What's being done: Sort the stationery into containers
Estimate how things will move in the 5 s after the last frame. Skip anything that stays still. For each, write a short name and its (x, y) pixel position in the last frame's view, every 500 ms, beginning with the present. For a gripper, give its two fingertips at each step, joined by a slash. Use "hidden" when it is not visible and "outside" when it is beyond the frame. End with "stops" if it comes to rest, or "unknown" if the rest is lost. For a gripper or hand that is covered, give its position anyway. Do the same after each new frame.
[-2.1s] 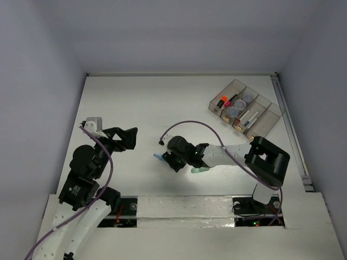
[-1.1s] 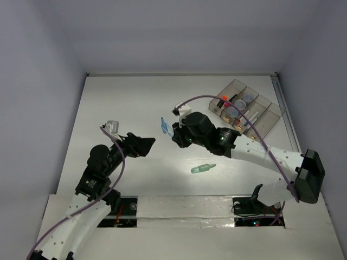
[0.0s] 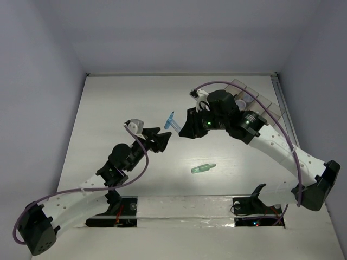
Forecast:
blue correction tape: (172, 123) (172, 124) (172, 124) (175, 129) (179, 138) (180, 140) (180, 142) (180, 143) (180, 144) (179, 144) (177, 141)
robot's left gripper: (160, 127)/(170, 131) (162, 124)/(171, 128) (166, 126)/(169, 127) (169, 132)/(172, 133) (176, 144)/(178, 146) (177, 148)/(179, 149) (177, 149)/(179, 151) (177, 151)/(179, 153) (179, 148)/(181, 150) (179, 149)/(182, 150) (174, 146)/(176, 148)
robot's right gripper: (179, 134)/(182, 133) (180, 136)/(182, 135) (179, 137)/(182, 136) (183, 137)/(186, 135) (189, 127)/(192, 125) (186, 125)/(189, 124) (185, 125)/(188, 124) (183, 127)/(185, 126) (185, 135)/(187, 133) (179, 137)/(182, 135) (174, 135)/(176, 134)

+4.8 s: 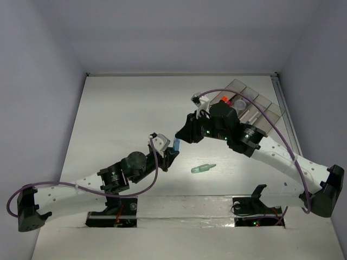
blue correction tape: (176, 144) (178, 137) (206, 140) (206, 140) (210, 138) hidden hidden (265, 133) stops
robot's left gripper: (176, 147)/(178, 149) (176, 144)/(179, 146) (166, 132)/(181, 143) (164, 136)/(180, 146) (164, 140)/(181, 151) (165, 144)/(182, 155) (169, 148)/(186, 160) (173, 150)/(189, 162) (178, 153)/(187, 159) (155, 135)/(166, 137) (144, 129)/(155, 131)
robot's right gripper: (175, 137)/(177, 136) (176, 131)/(179, 130) (196, 110)/(196, 110) (203, 133)/(215, 134) (209, 138)/(219, 139) (225, 121)/(229, 122) (266, 123)/(269, 126) (259, 116)/(269, 123) (206, 159)/(210, 159) (186, 165)/(197, 156) (195, 174)/(208, 163)

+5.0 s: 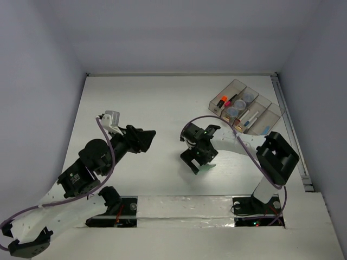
green correction tape: (203, 168) (202, 168) (193, 164) (188, 162) (189, 161) (186, 150) (182, 136) (180, 133) (178, 131) (176, 130) (175, 129)
robot's left gripper: (143, 129)/(155, 131) (139, 128)/(150, 130) (141, 129)/(152, 132) (141, 129)/(152, 132) (141, 129)/(152, 132) (149, 134)/(162, 136) (160, 135)/(172, 139) (171, 137)/(184, 146) (175, 135)/(181, 138) (178, 136)/(181, 137) (177, 134)/(180, 135)
robot's right gripper: (195, 174)/(208, 163) (200, 174)/(208, 166) (184, 167)/(191, 160) (176, 162)/(183, 153) (179, 154)/(181, 152) (174, 129)/(176, 126) (176, 122)/(178, 120) (175, 114)/(178, 112) (174, 115)/(177, 114) (171, 113)/(174, 112) (170, 113)/(172, 112)

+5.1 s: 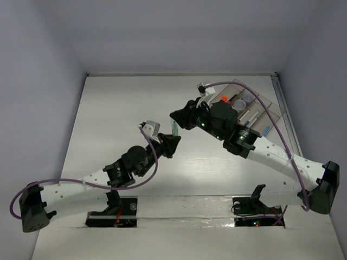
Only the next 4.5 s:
green correction tape: (175, 128) (172, 132) (170, 136) (171, 137) (180, 134) (203, 122) (255, 122) (262, 130) (255, 130) (254, 130)
robot's left gripper: (177, 134)/(179, 135) (174, 139)/(177, 140) (172, 139)/(174, 140) (167, 142)/(170, 143) (175, 137)/(180, 139) (168, 131)/(183, 139) (162, 141)/(178, 151) (159, 142)/(174, 151) (153, 134)/(169, 141) unknown
robot's right gripper: (170, 114)/(172, 113) (165, 124)/(168, 122) (166, 129)/(169, 127) (167, 134)/(170, 133) (175, 126)/(177, 126) (206, 110)/(209, 110) (270, 111)/(273, 113) (267, 114)/(277, 121) (264, 92)/(281, 101) unknown

